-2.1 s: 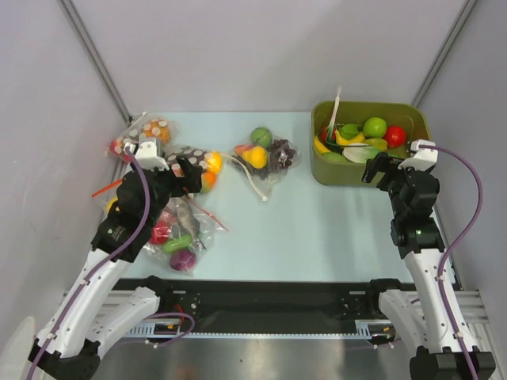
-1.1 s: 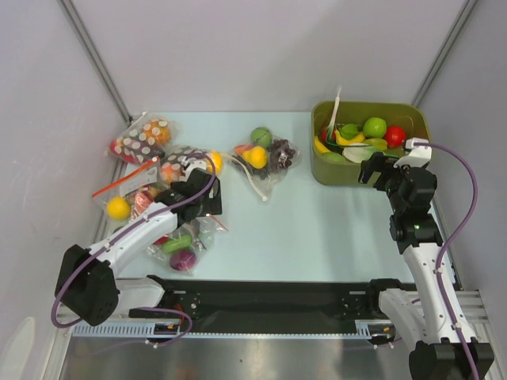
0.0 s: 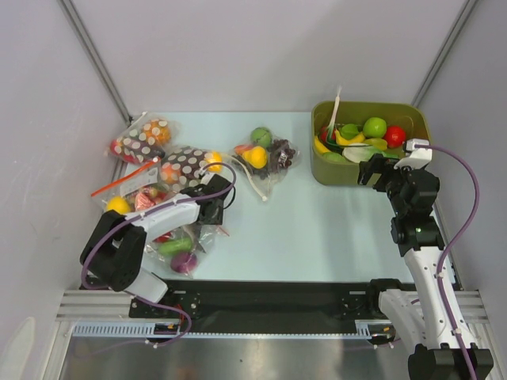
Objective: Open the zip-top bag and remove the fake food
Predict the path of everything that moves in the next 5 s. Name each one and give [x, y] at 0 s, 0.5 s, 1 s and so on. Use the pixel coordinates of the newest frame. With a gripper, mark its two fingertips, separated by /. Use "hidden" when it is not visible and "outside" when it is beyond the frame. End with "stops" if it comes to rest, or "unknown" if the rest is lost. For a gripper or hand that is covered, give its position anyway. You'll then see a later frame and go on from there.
clear zip-top bag with orange zipper: [181, 237] [181, 238] [181, 238] [181, 238] [181, 238] [183, 239] [197, 239] [233, 230] [249, 228] [252, 231] [256, 231]
grey toy fish: [190, 226] [189, 228] [189, 229] [189, 229] [189, 229] [190, 229] [202, 231] [235, 226] [255, 223] [256, 227] [261, 227]
robot's left gripper: [194, 219]/[212, 220] [208, 224]/[208, 224] [221, 214]/[221, 214] [186, 205]/[214, 203] [168, 201]/[196, 194] [168, 201]/[195, 195] [170, 200]/[197, 194] [192, 200]/[216, 197] [212, 198]/[233, 198] [231, 200]/[249, 202] [248, 205]/[253, 205]
robot's right gripper: [362, 162]/[392, 165] [361, 162]/[391, 165] [338, 167]/[364, 165] [241, 232]/[255, 215] [214, 233]/[226, 219] [207, 241]/[217, 229] [222, 234]/[222, 234] [258, 214]/[258, 214] [276, 217]/[276, 217] [278, 223]/[278, 223] [283, 222]/[283, 222]

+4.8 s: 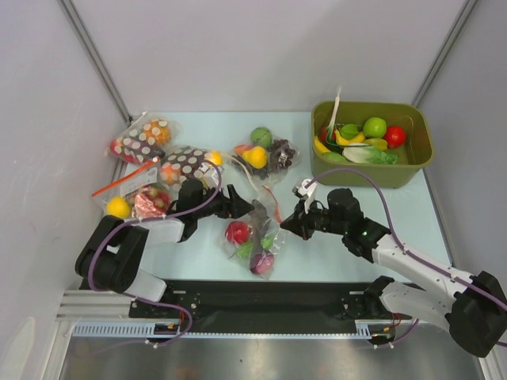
clear zip-top bag with orange zipper: [254, 232] [259, 228] [262, 227] [267, 233] [269, 238] [269, 238] [270, 238] [274, 238] [277, 238] [280, 241] [282, 242]
grey toy fish: [258, 228] [265, 226] [269, 229] [269, 239] [270, 243] [270, 243] [269, 244] [270, 245] [274, 245] [277, 248] [279, 249]
robot's left gripper: [240, 205]/[253, 206] [252, 206]/[252, 206] [256, 213]/[256, 213] [256, 215]/[256, 215] [259, 222]/[259, 222] [259, 224]/[259, 224] [257, 224]/[257, 224] [242, 212]/[255, 227] [250, 195]/[263, 214] [260, 191]/[268, 210] [265, 200]/[268, 213]
robot's right gripper: [281, 224]/[281, 224] [286, 222]/[287, 221] [287, 214]/[299, 201] [290, 199]/[298, 183] [279, 200]/[285, 189] [267, 208]/[268, 203] [267, 205]/[267, 205] [271, 204]/[271, 204] [275, 208]/[275, 208] [277, 214]/[277, 214] [279, 212]/[279, 212]

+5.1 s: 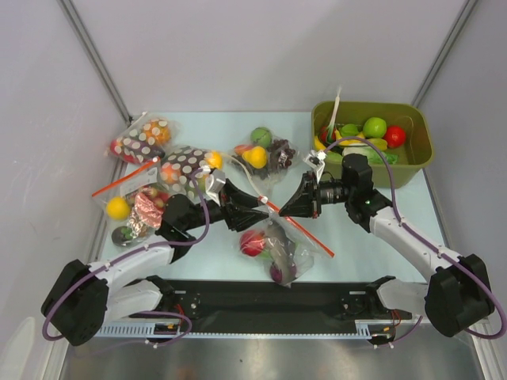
clear zip-top bag with orange zipper: [282, 242] [282, 246] [283, 249] [284, 252] [284, 252] [284, 252] [284, 251] [282, 250] [281, 247] [276, 237] [263, 224]
grey toy fish: [280, 249] [280, 252] [281, 254] [281, 258] [281, 258] [281, 258] [281, 258] [281, 256] [278, 253] [271, 243] [259, 232]
robot's left gripper: [265, 202]/[268, 213] [268, 212]/[268, 212] [268, 220]/[268, 220] [268, 222]/[268, 222] [268, 223]/[268, 223] [268, 223]/[268, 223] [268, 222]/[268, 222] [265, 217]/[265, 217] [262, 213]/[262, 213] [253, 198]/[253, 198] [237, 184]/[237, 184]
robot's right gripper: [279, 212]/[279, 212] [282, 215]/[282, 210] [276, 206]/[276, 197] [265, 213]/[264, 206] [264, 214]/[263, 210] [263, 218]/[262, 213] [262, 217]/[262, 215] [265, 214]/[265, 213] [271, 218]/[271, 216] [277, 216]/[277, 215] [281, 217]/[282, 216]

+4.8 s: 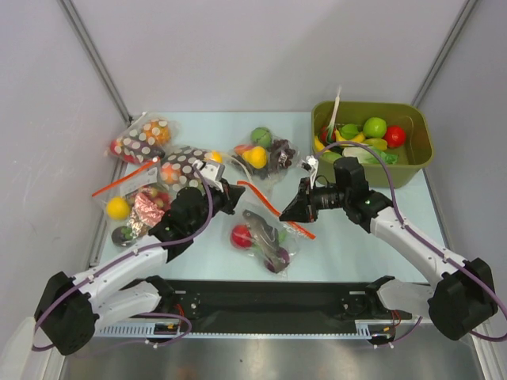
clear zip-top bag with orange zipper: [268, 228] [253, 217] [258, 222] [264, 230] [267, 236] stops
grey toy fish: [263, 235] [250, 226] [254, 231] [259, 237] [261, 242] stops
robot's left gripper: [243, 187]/[243, 187] [227, 176]/[227, 176] [231, 173]/[231, 173] [257, 190]/[257, 190] [261, 195]/[261, 195] [260, 195]/[260, 195] [260, 195]/[260, 195] [252, 190]/[262, 200] [258, 204]/[268, 210] [262, 205]/[274, 210] [266, 212]/[267, 212]
robot's right gripper: [280, 217]/[280, 216] [284, 218]/[285, 217] [283, 227]/[284, 225] [285, 219]/[291, 212] [287, 209]/[295, 202] [282, 216]/[288, 209] [275, 219]/[282, 212] [271, 221]/[277, 215] [269, 224]/[274, 219] stops

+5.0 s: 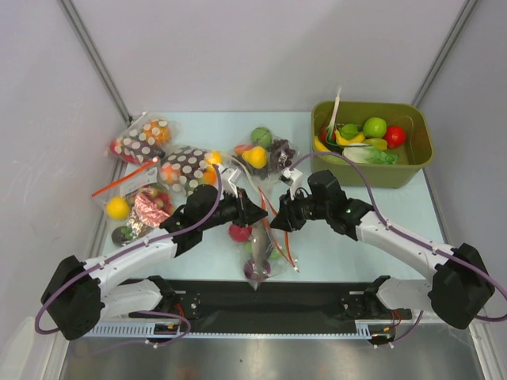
clear zip-top bag with orange zipper: [264, 236] [265, 223] [269, 221] [269, 219] [269, 219] [269, 220] [269, 222] [269, 223] [270, 224] [271, 224] [274, 227]
grey toy fish: [260, 244] [258, 230] [265, 223] [263, 223] [263, 223] [264, 224] [268, 226] [270, 224] [271, 222] stops
robot's left gripper: [266, 212]/[267, 213] [264, 198]/[264, 198] [258, 197]/[258, 197] [265, 195]/[265, 195] [265, 194]/[265, 194] [265, 198]/[265, 198] [264, 198]/[264, 198] [264, 197]/[264, 197] [263, 195]/[263, 195] [256, 189]/[256, 189] [255, 188]/[255, 188]
robot's right gripper: [270, 225]/[273, 222] [282, 198]/[282, 198] [299, 191]/[299, 191] [296, 188]/[306, 184] [273, 203]/[282, 200] [262, 224]/[273, 221] [266, 228]/[280, 224] [262, 229]/[274, 227] [266, 222]/[266, 222] [276, 217]/[276, 217] [278, 219]/[279, 219]

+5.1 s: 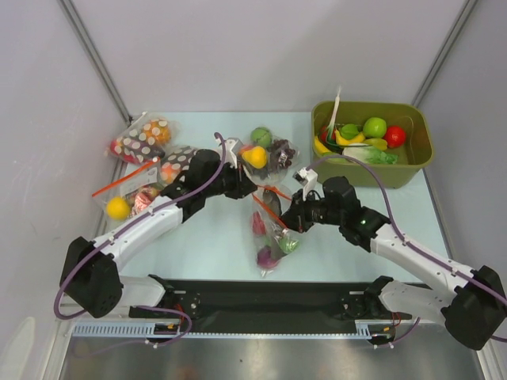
clear zip-top bag with orange zipper: [274, 227] [269, 226] [282, 228] [292, 230] [294, 231] [290, 236] [288, 242] [287, 244] [289, 244] [295, 242] [298, 239]
grey toy fish: [273, 221] [268, 223] [280, 220] [291, 216] [293, 214] [290, 222] [285, 234] [281, 239] [284, 241] [293, 232] [301, 229]
robot's left gripper: [256, 186]/[256, 186] [255, 183]/[255, 183] [262, 184]/[262, 184] [264, 187]/[264, 187] [265, 190]/[265, 190] [263, 202]/[263, 202] [269, 208]/[269, 208] [269, 210]/[269, 210] [269, 210]/[269, 210] [261, 207]/[261, 207] [260, 198]/[269, 200]
robot's right gripper: [277, 222]/[277, 221] [271, 225]/[271, 225] [281, 217]/[281, 217] [292, 211]/[293, 211] [296, 207]/[297, 206] [278, 220]/[280, 219] [272, 219]/[276, 216] [265, 222]/[273, 215] [269, 223]/[271, 222] [284, 217]/[285, 217] [295, 213]/[296, 212]

